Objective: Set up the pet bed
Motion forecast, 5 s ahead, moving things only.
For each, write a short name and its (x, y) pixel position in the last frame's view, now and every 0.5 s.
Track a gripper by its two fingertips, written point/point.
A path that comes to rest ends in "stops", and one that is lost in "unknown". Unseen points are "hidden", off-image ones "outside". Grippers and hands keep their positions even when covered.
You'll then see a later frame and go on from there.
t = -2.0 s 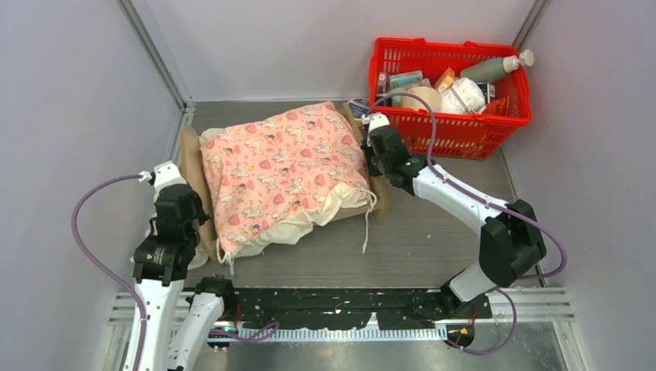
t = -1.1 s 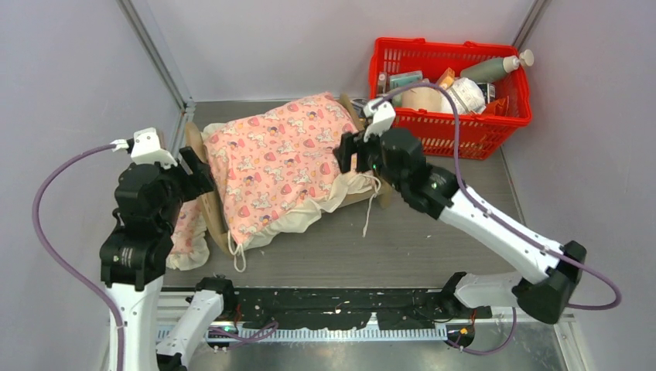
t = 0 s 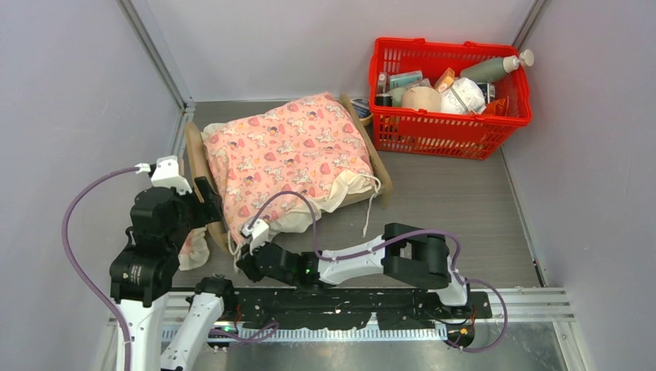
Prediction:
robot's left gripper: (194, 200)/(221, 195) (202, 199)/(227, 195) (208, 203)/(234, 202) (202, 191)/(228, 188) (198, 197)/(224, 194) (198, 196)/(223, 194) (196, 197)/(220, 193) (204, 204)/(224, 202) (219, 209)/(236, 209) stops
robot's right gripper: (238, 263)/(240, 261) (254, 198)/(255, 198) (253, 178)/(254, 177) (262, 254)/(270, 243) (241, 267)/(252, 254) (248, 232)/(248, 231) (232, 197)/(233, 197) (236, 192)/(237, 192) (247, 187)/(248, 186) (252, 183)/(253, 183) (263, 177)/(264, 177)

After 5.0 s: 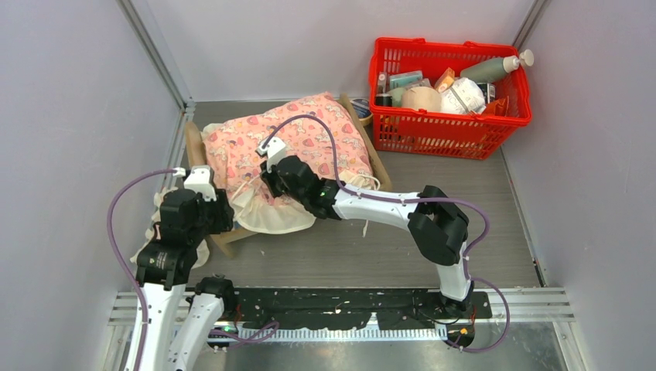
robot's left gripper: (217, 210)/(233, 210) (232, 205)/(233, 205) (213, 194)/(214, 194) (214, 195)/(215, 195) (214, 185)/(214, 185) (217, 196)/(218, 197) (211, 201)/(237, 209) (218, 179)/(243, 187) (229, 164)/(252, 173) (252, 182)/(257, 184) (246, 191)/(247, 191)
robot's right gripper: (263, 177)/(264, 177) (263, 176)/(264, 176) (262, 177)/(263, 176) (263, 177)/(263, 177) (263, 179)/(264, 179) (266, 183)/(266, 183) (266, 184)/(266, 183) (262, 182)/(262, 182) (264, 179)/(264, 178) (266, 177)/(268, 174) (280, 192)/(295, 181)

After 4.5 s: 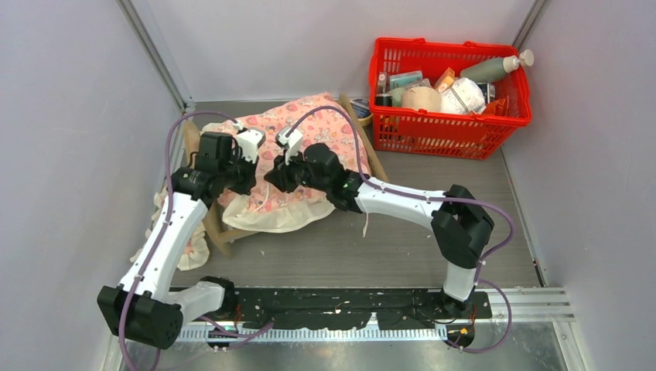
robot's left gripper: (254, 182)/(255, 183) (245, 195)/(245, 195) (232, 208)/(232, 208) (220, 206)/(233, 203) (184, 199)/(205, 192) (202, 215)/(210, 212) (211, 208)/(215, 206) (207, 206)/(211, 204) (209, 206)/(213, 205) (210, 205)/(214, 204) (214, 215)/(218, 213)
robot's right gripper: (266, 177)/(270, 174) (278, 197)/(294, 185) (275, 255)/(285, 238) (266, 243)/(276, 228) (268, 237)/(278, 222) (267, 228)/(277, 214) (253, 236)/(262, 223) (240, 248)/(250, 230) (234, 240)/(246, 221) (234, 227)/(235, 225) (259, 242)/(259, 241)

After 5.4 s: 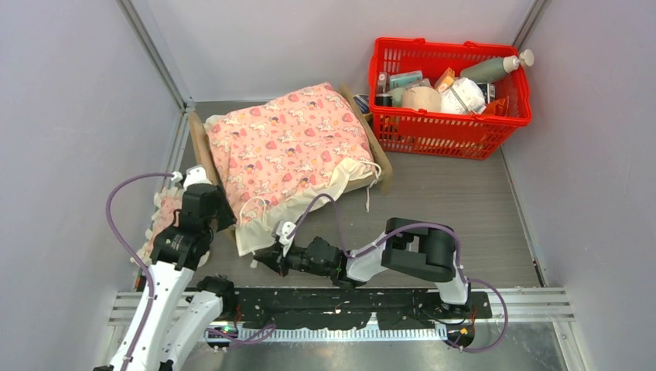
pink patterned cushion with cream frill: (290, 167) (290, 167) (288, 169) (284, 169) (274, 158) (267, 152) stops
wooden pet bed frame: (290, 165) (290, 165) (289, 167) (284, 168) (273, 165) (268, 156) stops
robot's left gripper: (217, 215)/(231, 209) (208, 213)/(227, 206) (212, 222)/(235, 214) (206, 208)/(209, 206) (204, 212)/(208, 209) (205, 195)/(214, 188) (212, 207)/(228, 199) (230, 230)/(244, 222) (246, 236)/(259, 226) (257, 232)/(259, 230) (255, 235)/(255, 235)
robot's right gripper: (254, 257)/(254, 256) (257, 263)/(257, 263) (259, 269)/(260, 269) (260, 256)/(260, 256) (280, 215)/(281, 215) (279, 200)/(279, 199) (274, 241)/(274, 241) (267, 238)/(268, 238) (263, 245)/(263, 245) (262, 244)/(262, 244) (269, 243)/(278, 234)

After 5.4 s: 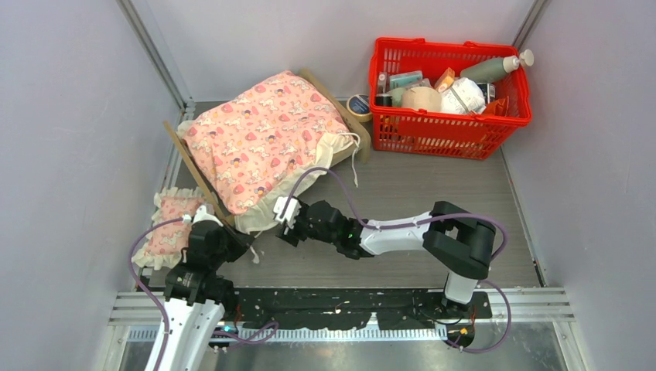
robot's left gripper: (252, 238)/(252, 238) (252, 238)/(252, 238) (246, 239)/(246, 239) (242, 242)/(243, 241) (242, 241)/(242, 241) (239, 234)/(239, 234) (239, 230)/(239, 230) (239, 229)/(240, 229) (241, 231)/(241, 231) (239, 239)/(243, 236) (234, 226)/(242, 221)
robot's right gripper: (276, 231)/(284, 211) (269, 237)/(266, 219) (266, 198)/(266, 198) (257, 153)/(258, 152) (278, 217)/(285, 206) (269, 250)/(274, 237) (257, 243)/(267, 223) (255, 236)/(256, 232) (265, 246)/(266, 246) (258, 239)/(258, 239) (255, 229)/(255, 229)

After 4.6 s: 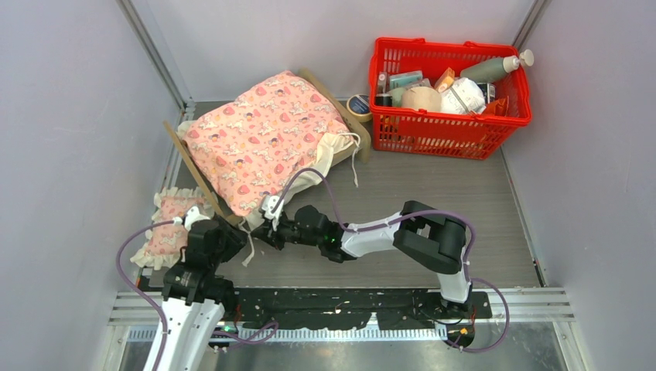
robot's left gripper: (236, 241)/(245, 233) (236, 226)/(244, 222) (239, 223)/(248, 220) (238, 222)/(247, 219) (245, 210)/(257, 213) (254, 207)/(261, 214) (261, 217)/(266, 227) (262, 217)/(263, 220) (262, 216)/(262, 216) (261, 208)/(262, 209) (256, 205)/(256, 205)
robot's right gripper: (252, 234)/(252, 233) (256, 227)/(256, 226) (258, 220)/(259, 220) (256, 220)/(256, 220) (263, 225)/(263, 224) (264, 216)/(264, 216) (265, 213)/(265, 213) (264, 216)/(265, 215) (270, 216)/(278, 202) (264, 219)/(270, 207) (251, 215)/(258, 204)

